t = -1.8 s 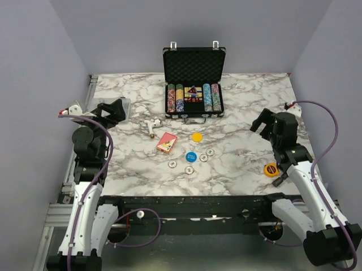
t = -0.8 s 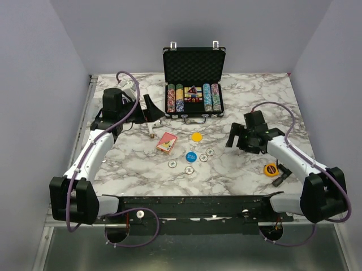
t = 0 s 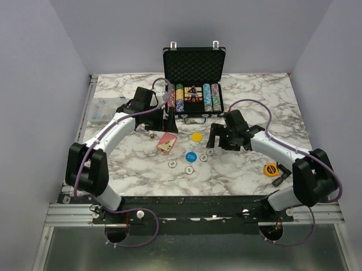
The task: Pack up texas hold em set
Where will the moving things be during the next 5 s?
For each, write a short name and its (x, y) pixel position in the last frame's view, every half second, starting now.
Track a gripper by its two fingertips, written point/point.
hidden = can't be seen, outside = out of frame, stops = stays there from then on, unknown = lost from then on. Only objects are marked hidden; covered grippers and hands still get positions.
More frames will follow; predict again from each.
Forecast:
red card deck: (166, 142) (166, 142) (166, 142) (165, 142) (165, 135) (170, 121) hidden hidden hidden (194, 104) (194, 105)
robot's left gripper: (162, 130)/(178, 132) (160, 138)/(177, 142) (160, 139)/(175, 145) (160, 140)/(171, 146) (161, 130)/(170, 138) (181, 101)/(188, 111) (194, 99)/(197, 110) (197, 91)/(199, 103) (193, 98)/(194, 109) (192, 96)/(193, 111) (191, 84)/(198, 99)
robot's right gripper: (208, 146)/(225, 148) (211, 148)/(228, 151) (213, 150)/(230, 152) (215, 149)/(231, 150) (217, 147)/(234, 149) (223, 144)/(240, 148) (226, 143)/(244, 147) (227, 144)/(245, 148) (226, 144)/(245, 149) (225, 144)/(244, 149) (218, 133)/(235, 138)

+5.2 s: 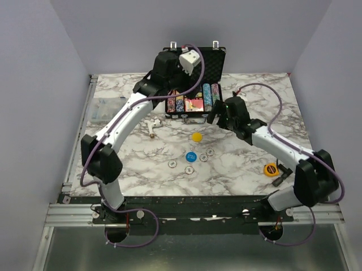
robot's left gripper: (186, 79)/(200, 90) (165, 116)/(181, 121) (163, 121)/(179, 128) (163, 121)/(179, 128) (164, 121)/(179, 129) (163, 121)/(179, 128) (166, 123)/(181, 130) (163, 122)/(180, 130) stops
robot's right gripper: (208, 117)/(226, 122) (193, 97)/(198, 99) (186, 90)/(191, 91) (190, 99)/(194, 100) (192, 101)/(199, 102) (207, 122)/(220, 123) (203, 138)/(218, 139) (191, 140)/(205, 139) (192, 139)/(204, 137) (191, 138)/(202, 136) (193, 137)/(201, 136)

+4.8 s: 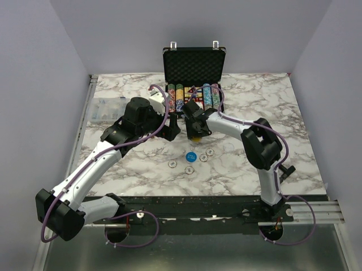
yellow blind button: (196, 137) (198, 132) hidden hidden (198, 106) hidden (199, 106) stops
robot's left gripper: (163, 122)/(180, 130) (163, 122)/(180, 130) (163, 122)/(180, 130) (162, 121)/(180, 130) (163, 122)/(181, 130) (164, 123)/(181, 131) (143, 112)/(163, 112) (137, 109)/(156, 105) (138, 113)/(156, 109) stops
robot's right gripper: (192, 138)/(201, 136) (195, 135)/(204, 134) (189, 110)/(197, 109) (192, 104)/(201, 102) (192, 106)/(206, 104) (191, 109)/(205, 106) (180, 154)/(195, 149) (182, 160)/(196, 156) (183, 159)/(196, 156) (183, 158)/(194, 155) (184, 158)/(193, 155)

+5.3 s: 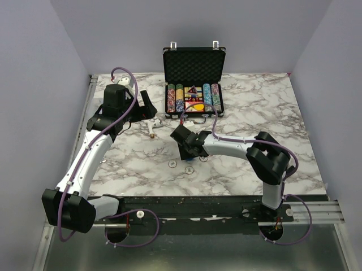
blue blind button: (189, 156) hidden hidden hidden (200, 106) stops
robot's left gripper: (138, 114)/(156, 111) (144, 114)/(162, 112) (150, 114)/(168, 114) (150, 114)/(168, 114) (151, 114)/(168, 114) (152, 115)/(169, 115) (155, 118)/(172, 118) (156, 122)/(173, 119) (160, 124)/(176, 120) (163, 126)/(178, 123) (162, 125)/(178, 124)
robot's right gripper: (184, 155)/(193, 153) (192, 130)/(201, 129) (193, 101)/(202, 101) (195, 105)/(203, 104) (196, 106)/(206, 105) (194, 106)/(206, 105) (205, 110)/(220, 109) (219, 139)/(237, 143) (220, 144)/(237, 148) (219, 148)/(235, 152) (218, 147)/(234, 151)

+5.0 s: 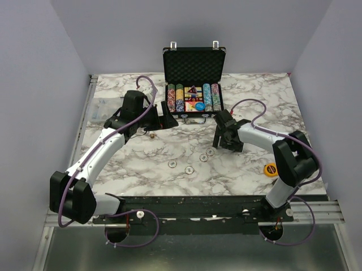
clear dealer button: (226, 147) (224, 147) (224, 147) (224, 147) (222, 141) (201, 110) (192, 106) (192, 106) (192, 106) hidden (191, 106)
robot's right gripper: (218, 147)/(234, 151) (218, 145)/(233, 149) (221, 144)/(232, 147) (221, 144)/(230, 146) (218, 139)/(226, 141) (197, 108)/(205, 110) (185, 102)/(193, 103) (185, 104)/(193, 105) (183, 104)/(195, 105) (189, 114)/(202, 114) (208, 148)/(221, 149)

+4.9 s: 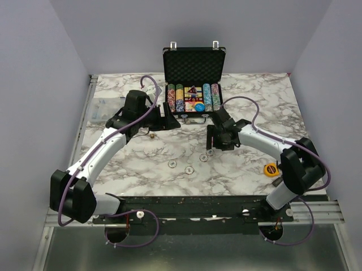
white poker chip: (210, 152) (210, 152) (210, 152) (210, 152) (209, 151) (206, 151) (205, 153) (203, 157) (202, 157) (203, 155) (206, 151)
robot's right gripper: (208, 148)/(222, 149) (203, 148)/(215, 151) (203, 151)/(215, 154) (205, 150)/(215, 153) (206, 150)/(213, 151) (208, 149)/(209, 149) (202, 151)/(210, 152) (197, 155)/(209, 156) (199, 157)/(207, 157) (198, 155)/(206, 155) (201, 151)/(210, 151)

